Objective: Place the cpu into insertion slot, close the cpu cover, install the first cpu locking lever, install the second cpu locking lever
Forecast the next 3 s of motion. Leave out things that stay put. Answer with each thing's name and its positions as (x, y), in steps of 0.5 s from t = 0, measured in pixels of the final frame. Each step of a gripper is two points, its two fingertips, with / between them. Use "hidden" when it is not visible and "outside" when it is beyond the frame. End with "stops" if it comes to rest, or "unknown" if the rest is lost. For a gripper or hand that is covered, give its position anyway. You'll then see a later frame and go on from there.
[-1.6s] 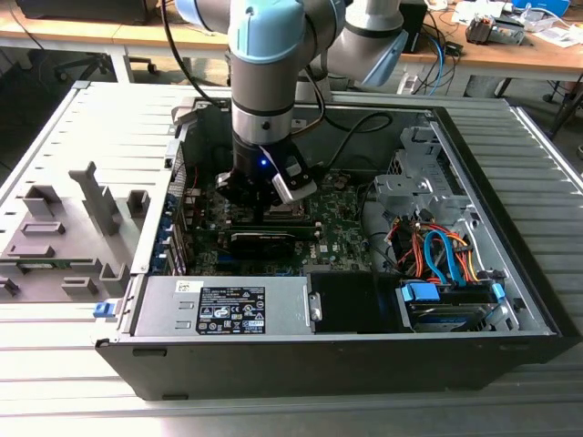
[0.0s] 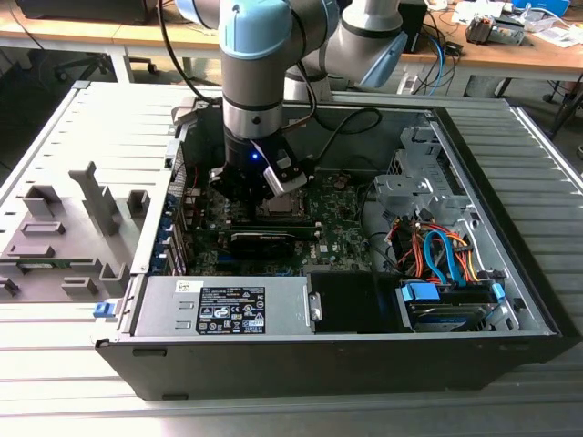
metal CPU socket cover: (252, 193) (260, 192) (271, 197) (280, 203) stops
gripper: (251, 215)/(251, 215) (256, 212)/(255, 212) (269, 212)/(269, 212) (280, 212)/(280, 212) (283, 207)/(283, 207) (284, 199)/(283, 199) (284, 195)/(283, 195)

